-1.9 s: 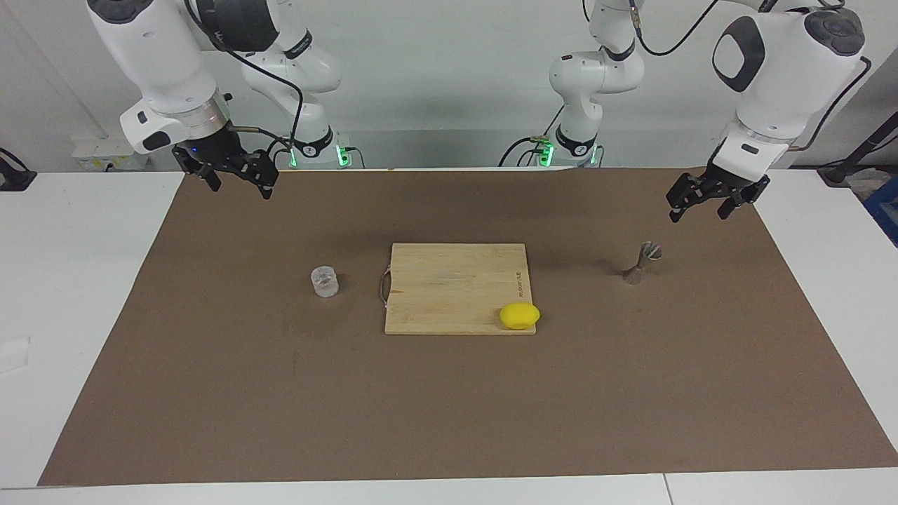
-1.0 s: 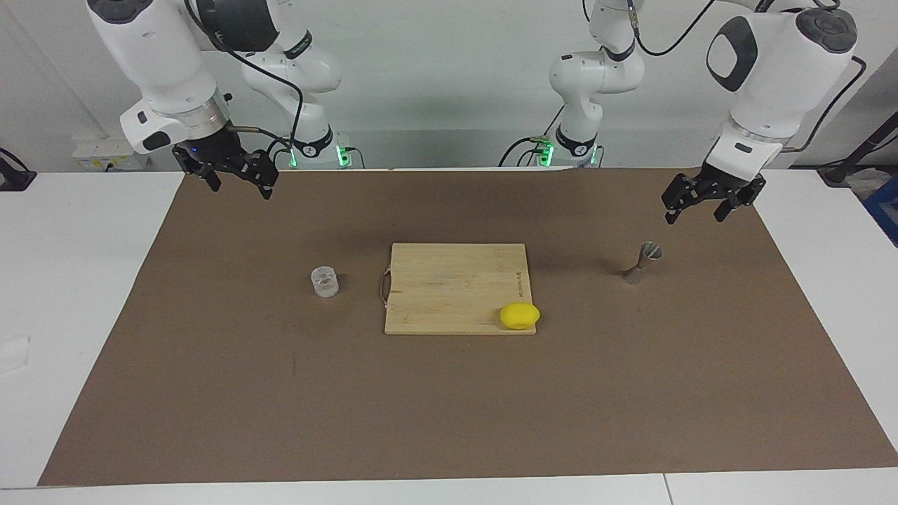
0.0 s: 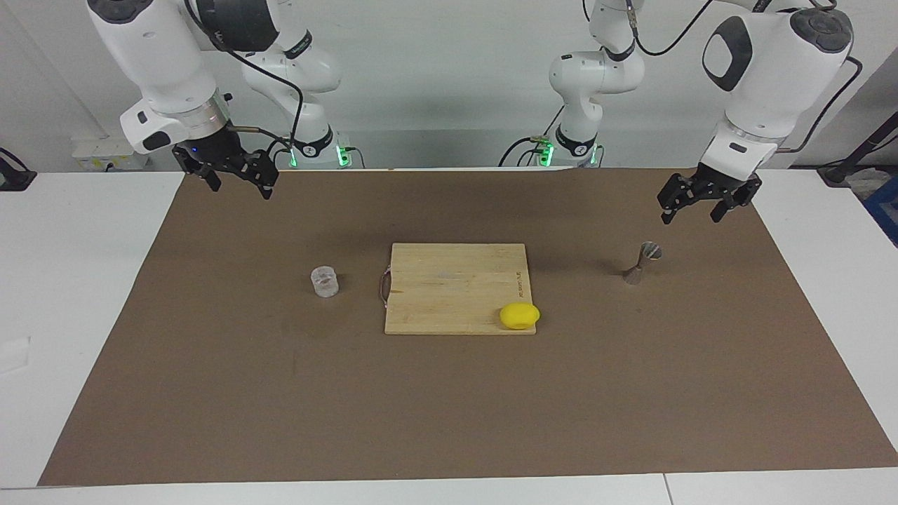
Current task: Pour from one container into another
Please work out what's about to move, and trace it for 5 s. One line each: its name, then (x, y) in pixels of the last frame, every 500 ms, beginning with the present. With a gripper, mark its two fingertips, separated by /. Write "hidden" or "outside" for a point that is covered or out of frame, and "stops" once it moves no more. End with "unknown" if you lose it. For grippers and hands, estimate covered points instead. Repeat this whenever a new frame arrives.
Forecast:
metal jigger: (641, 262) (641, 262) (641, 262) (641, 262) (641, 262) (641, 262) (641, 262) (641, 262) (638, 263) (608, 260) (539, 251)
robot's left gripper: (669, 220)/(714, 218) (675, 223)/(716, 235) (670, 231)/(700, 260) (672, 230)/(690, 265) (670, 231)/(688, 265) (646, 235)/(661, 268) (645, 234)/(660, 267) (642, 238)/(654, 265) (641, 243)/(650, 261) (620, 240)/(626, 259) (555, 222)/(558, 243)

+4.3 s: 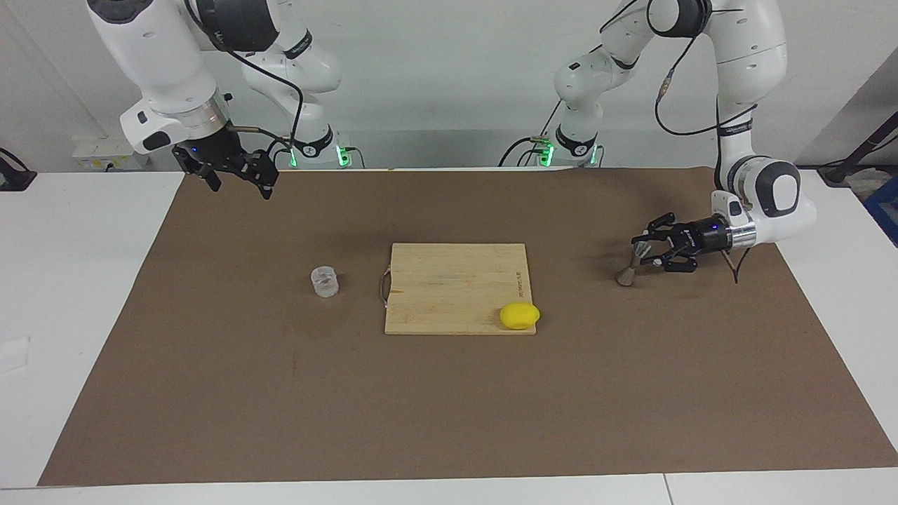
metal jigger: (633, 264) (564, 254) (496, 245) (466, 250) (446, 260) stops
robot's left gripper: (634, 243)/(642, 262) (583, 227)/(587, 247) (497, 221)/(501, 242) (432, 229)/(439, 248) (429, 240)/(436, 258) (433, 234)/(446, 265) (443, 238)/(458, 269) (459, 229)/(474, 260) (466, 220)/(479, 251) (515, 209)/(524, 238) (571, 194)/(575, 225)

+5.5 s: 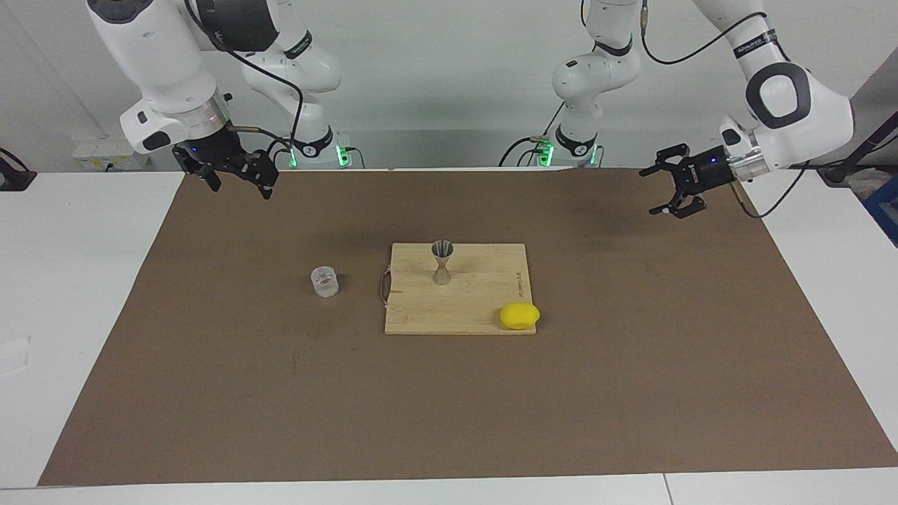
robot's left gripper: (641, 177)/(651, 212) (681, 165)/(705, 199) (669, 163)/(708, 179) (638, 175)/(681, 178) (655, 182)/(698, 181) (662, 185)/(703, 182) (667, 198)/(710, 194) (671, 203)/(712, 198) (672, 200)/(713, 195) (669, 200)/(711, 196) (664, 200)/(707, 196)
robot's right gripper: (219, 187)/(267, 194) (219, 187)/(267, 194) (219, 187)/(267, 194) (219, 187)/(267, 194) (219, 187)/(267, 194) (219, 187)/(267, 194) (219, 187)/(267, 194) (220, 187)/(267, 194) (231, 196)/(269, 212) (272, 223)/(283, 252) (291, 258)/(291, 291)

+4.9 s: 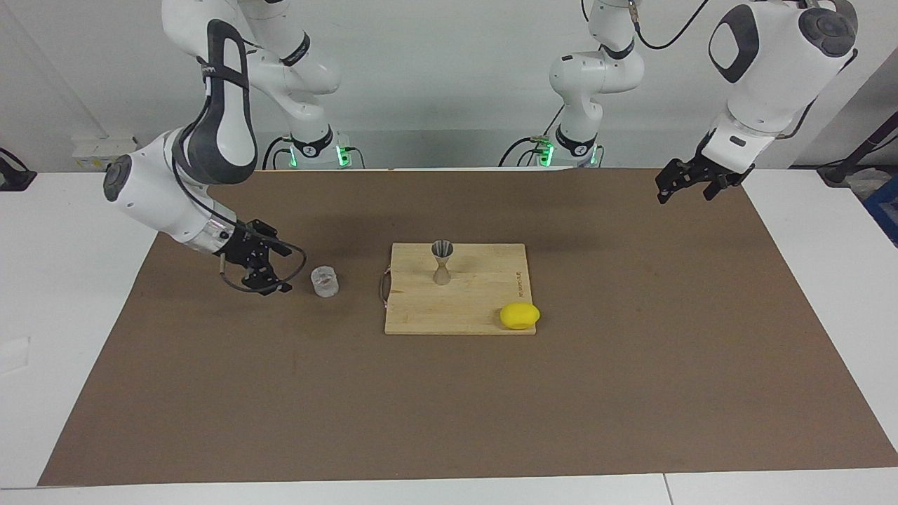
small clear glass: (324, 282) (324, 282) (324, 282) (324, 282) (334, 281) (367, 273) (406, 264) (416, 263) (416, 260) (417, 256) (418, 252)
robot's right gripper: (288, 255)/(289, 288) (301, 268)/(299, 301) (317, 272)/(314, 304) (332, 276)/(330, 298) (334, 277)/(332, 294) (373, 267)/(372, 287) (411, 258)/(411, 277) (422, 258)/(427, 275) (415, 255)/(421, 271) (421, 246)/(430, 262) (419, 246)/(429, 262)

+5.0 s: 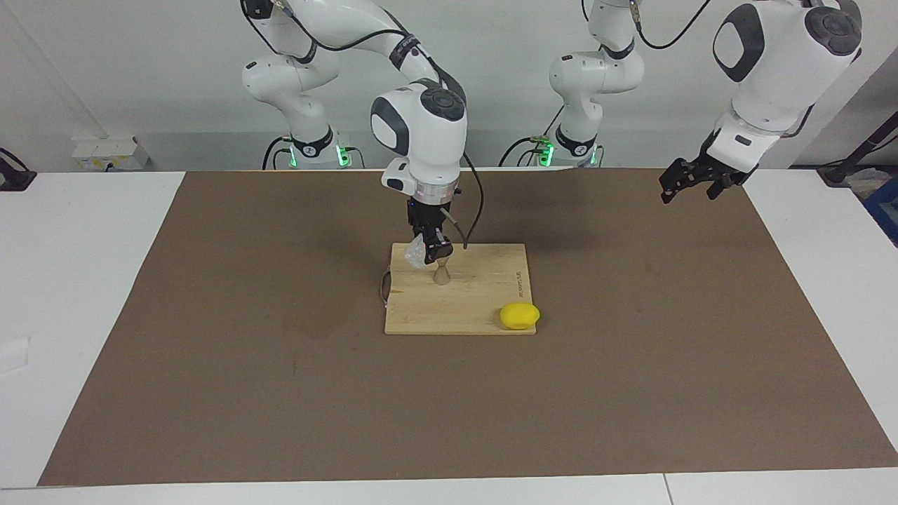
small clear glass: (418, 252) (418, 252) (419, 252) (408, 258) (382, 264) (322, 273) (294, 276) (285, 278) stops
robot's right gripper: (419, 246)/(429, 262) (418, 246)/(428, 261) (420, 245)/(429, 260) (413, 249)/(419, 266) (390, 258)/(394, 276) (324, 270)/(326, 288) (299, 269)/(300, 287) (290, 269)/(290, 287) (280, 260)/(278, 292) (277, 248)/(278, 278) (282, 245)/(311, 261)

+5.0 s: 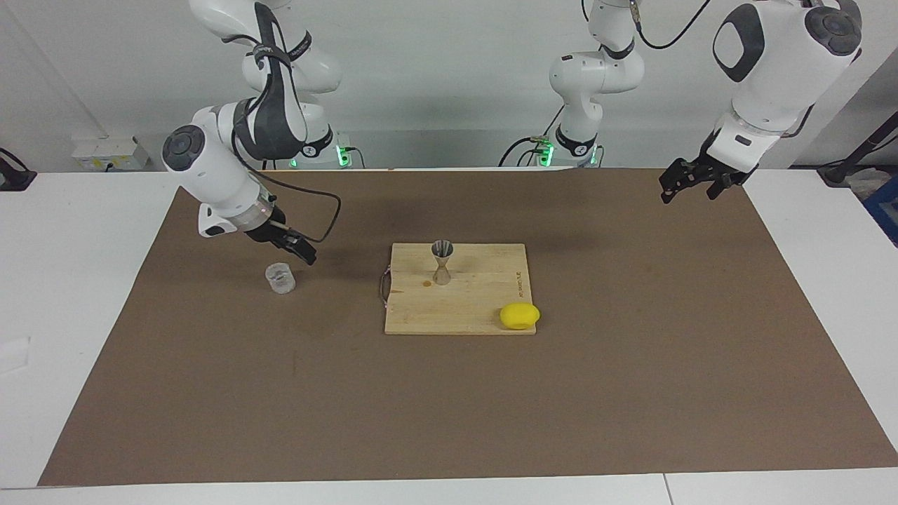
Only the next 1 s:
robot's right gripper: (282, 245)/(311, 261) (256, 227)/(298, 235) (241, 189)/(287, 195)

